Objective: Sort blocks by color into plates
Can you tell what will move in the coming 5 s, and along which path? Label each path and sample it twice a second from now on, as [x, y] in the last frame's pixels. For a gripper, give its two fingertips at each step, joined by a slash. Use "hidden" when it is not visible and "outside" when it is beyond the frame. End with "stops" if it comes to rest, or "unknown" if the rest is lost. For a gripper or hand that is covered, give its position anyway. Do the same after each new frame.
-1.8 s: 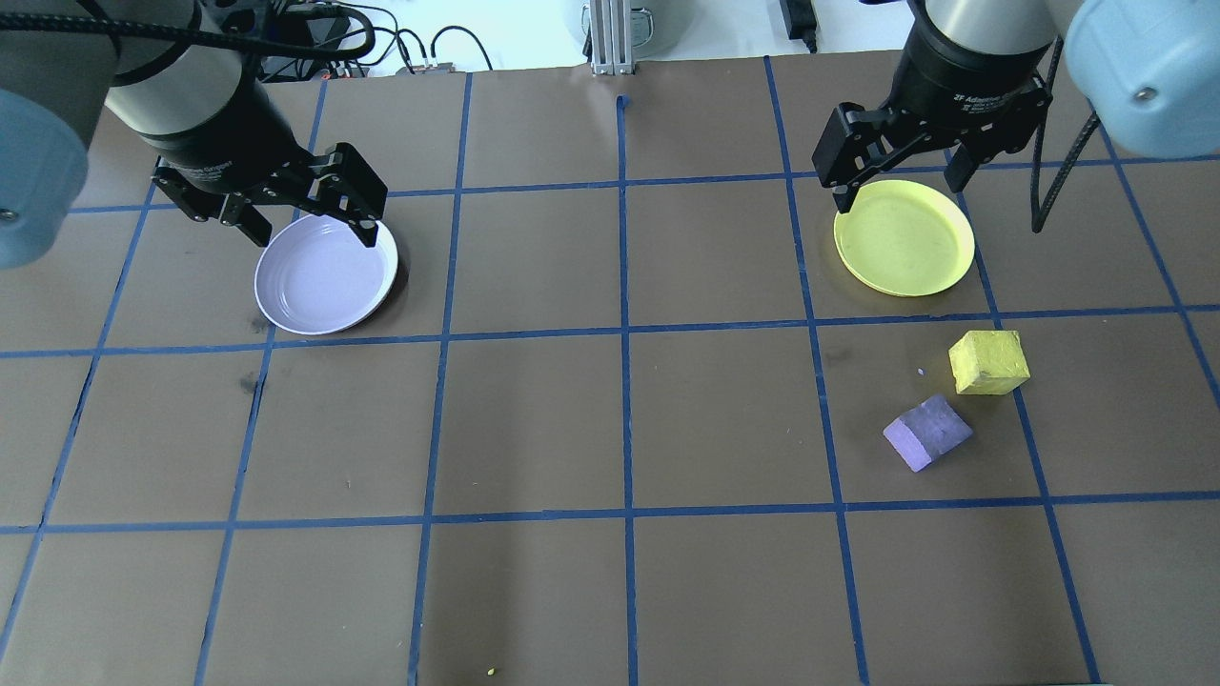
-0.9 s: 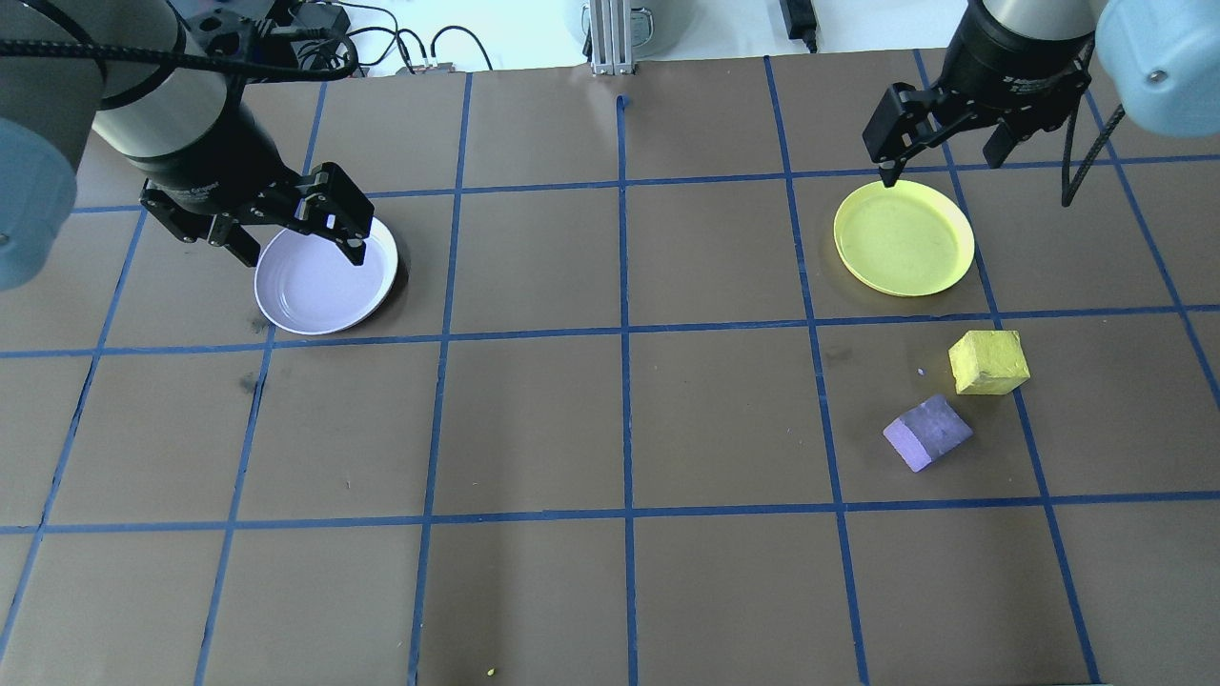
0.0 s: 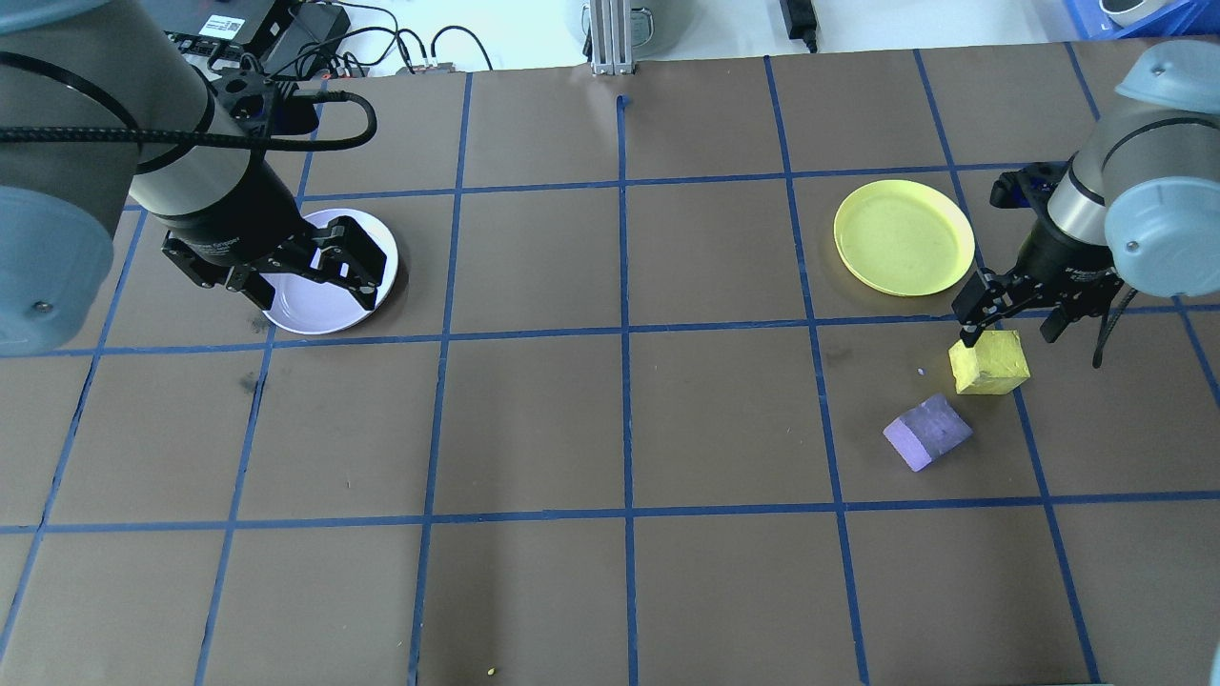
yellow block: [987, 362] [988, 362] [993, 350] [981, 259] [921, 227] [907, 234] [894, 244] stops
purple block: [926, 433] [926, 433] [926, 433] [926, 433] [926, 433] [926, 433] [926, 433] [926, 433] [925, 433] [921, 431] [874, 407]
robot's left gripper: [271, 300]/[367, 300] [276, 307]/[370, 307] [273, 306]/[368, 308] [275, 291]/[368, 292] [269, 285]/[365, 286] [262, 287]/[359, 288] [258, 290]/[356, 292] [249, 288]/[349, 289] stops
robot's right gripper: [971, 346]/[1042, 342] [979, 381]/[1016, 379] [987, 368]/[1021, 366] [969, 273]/[1007, 269] [894, 246]/[954, 235] [889, 241]/[956, 228] [899, 286]/[970, 272] [927, 421]/[991, 389] [913, 468]/[968, 435] [920, 470]/[937, 461] [893, 438]/[916, 430]

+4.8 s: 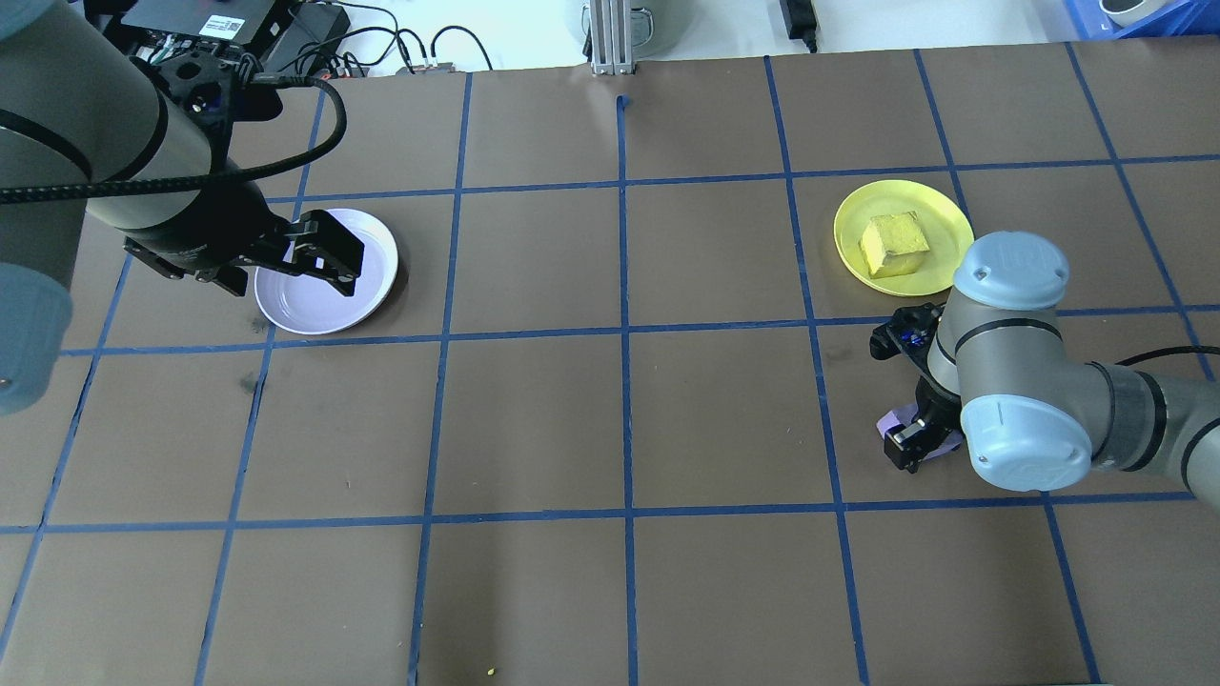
purple block: [919, 429] [827, 383] [666, 377] [532, 384] [539, 395] stops
robot's left gripper: [245, 285]/[346, 284] [259, 288]/[357, 289] [265, 293]/[362, 294] [264, 291]/[360, 292] [257, 294]/[354, 295] [279, 301]/[374, 299] [414, 316]/[498, 322] [489, 342]/[564, 353] [498, 364]/[568, 376] [503, 381]/[571, 392] [542, 402]/[542, 402]
robot's right gripper: [920, 466]/[938, 456] [832, 410]/[856, 405] [644, 407]/[688, 401] [503, 407]/[567, 398] [508, 390]/[583, 378] [625, 325]/[710, 322] [786, 223]/[890, 235] [810, 195]/[918, 197] [803, 219]/[905, 200] [810, 227]/[912, 206] [839, 242]/[944, 217]

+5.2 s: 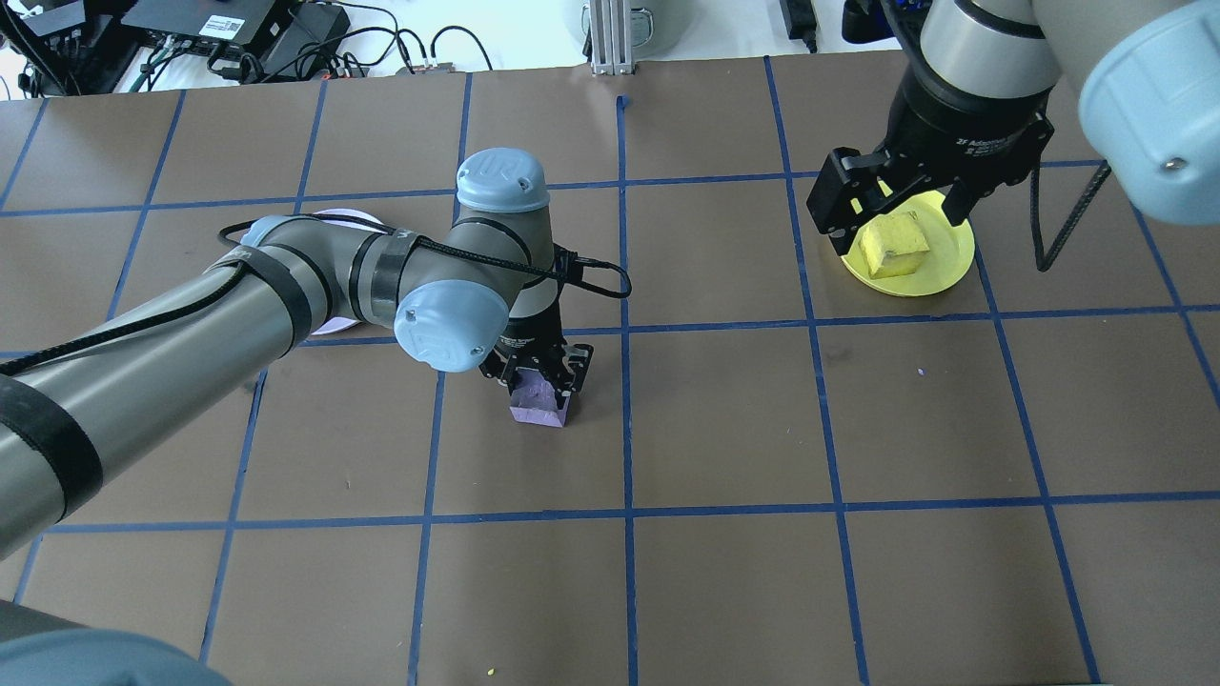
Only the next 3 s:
purple block: [541, 394] [511, 370] [360, 225] [316, 220] [310, 235] [312, 247] [313, 248]
robot's left gripper: [539, 400]/[539, 400] [482, 332]/[482, 332] [350, 224]/[350, 224] [299, 221]/[320, 226] [269, 216]/[333, 229] [269, 216]/[335, 227] [319, 195]/[398, 197]

